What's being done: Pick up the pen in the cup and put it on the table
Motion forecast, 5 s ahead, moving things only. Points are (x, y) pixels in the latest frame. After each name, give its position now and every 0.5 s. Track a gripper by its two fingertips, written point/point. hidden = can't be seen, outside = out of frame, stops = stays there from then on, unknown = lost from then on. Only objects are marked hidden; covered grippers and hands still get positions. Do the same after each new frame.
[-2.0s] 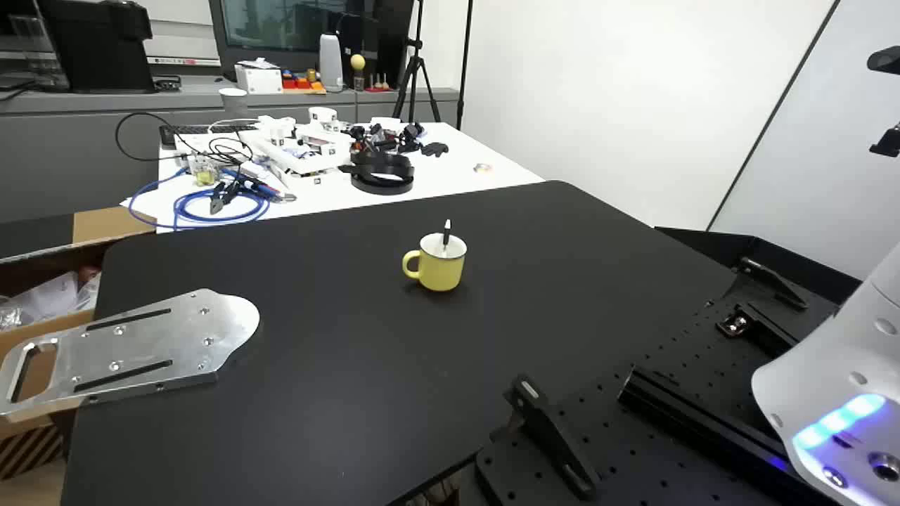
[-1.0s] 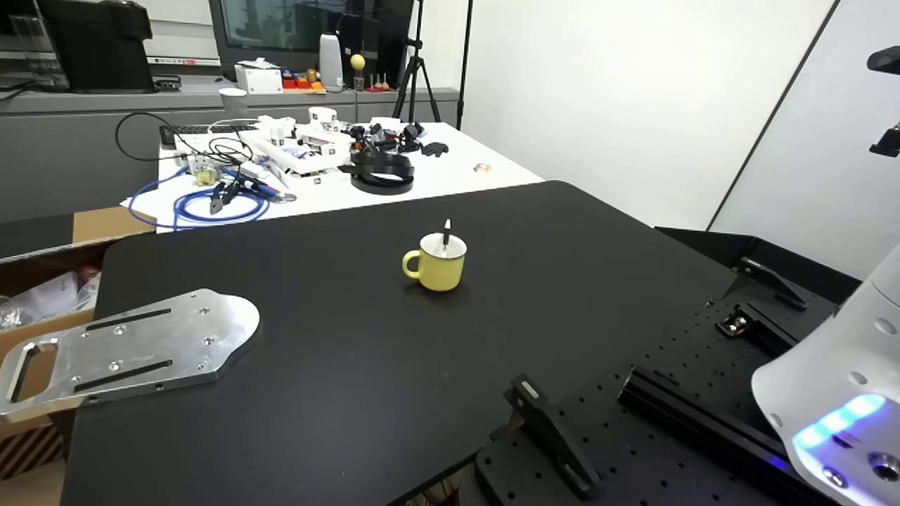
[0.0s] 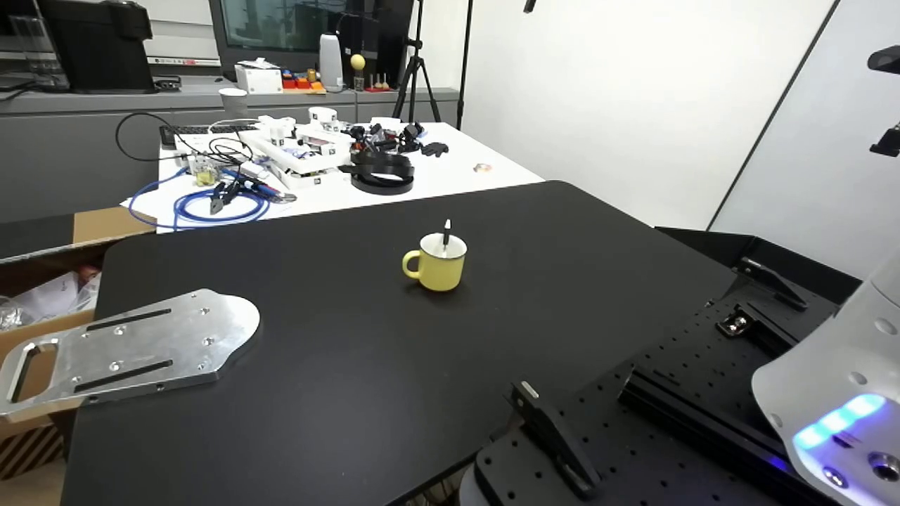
gripper: (523, 10)/outside (523, 62)/(469, 44) (516, 68)/(464, 51) (516, 68)/(464, 51) (512, 70)/(461, 53) (485, 71)/(439, 54) (471, 109)/(429, 96) (472, 142)/(433, 130) (470, 168)/(432, 158) (474, 188)/(437, 180) (484, 199)/(447, 195)

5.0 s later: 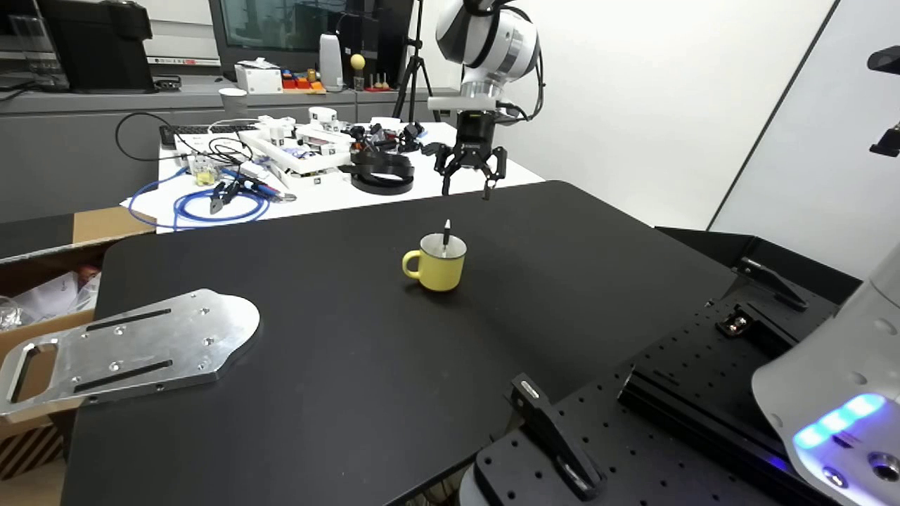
gripper: (484, 199)/(447, 195) (499, 206)/(463, 204) (498, 206)/(462, 203) (492, 219)/(455, 217) (481, 224)/(444, 221) (474, 223)/(437, 220) (470, 228)/(433, 224) (467, 228)/(431, 224) (464, 227)/(429, 223) (453, 231)/(436, 229) (448, 230)/(443, 230)

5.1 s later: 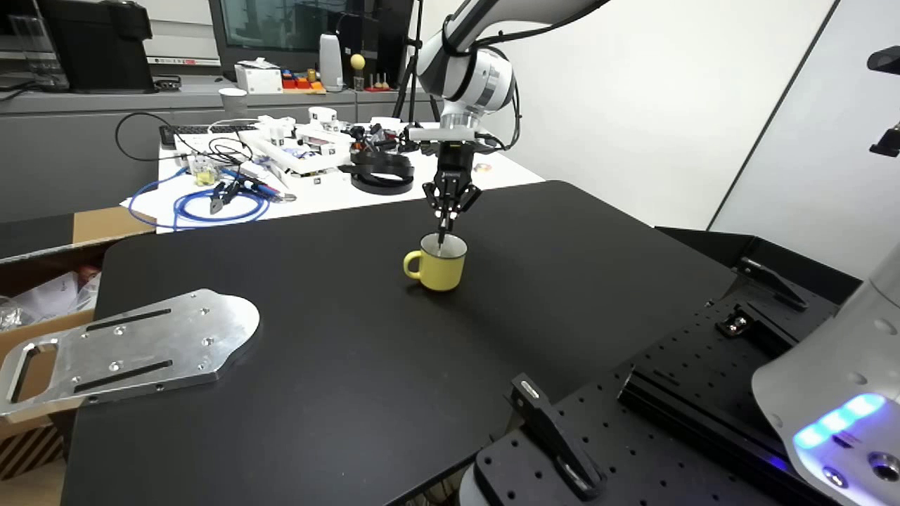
black and white pen: (440, 246) (437, 241) (436, 224) (442, 212) (448, 201) (452, 190) (423, 196) (405, 212) (401, 225) (402, 229) (402, 233)
gripper: (448, 230)/(443, 230) (447, 226)/(443, 225) (446, 208)/(442, 207) (451, 190)/(446, 190) (463, 179)/(459, 177) (468, 175)/(464, 173) (440, 182)/(437, 180) (422, 201)/(419, 199) (421, 215)/(419, 213) (425, 218)/(418, 211) (430, 203)/(413, 187)

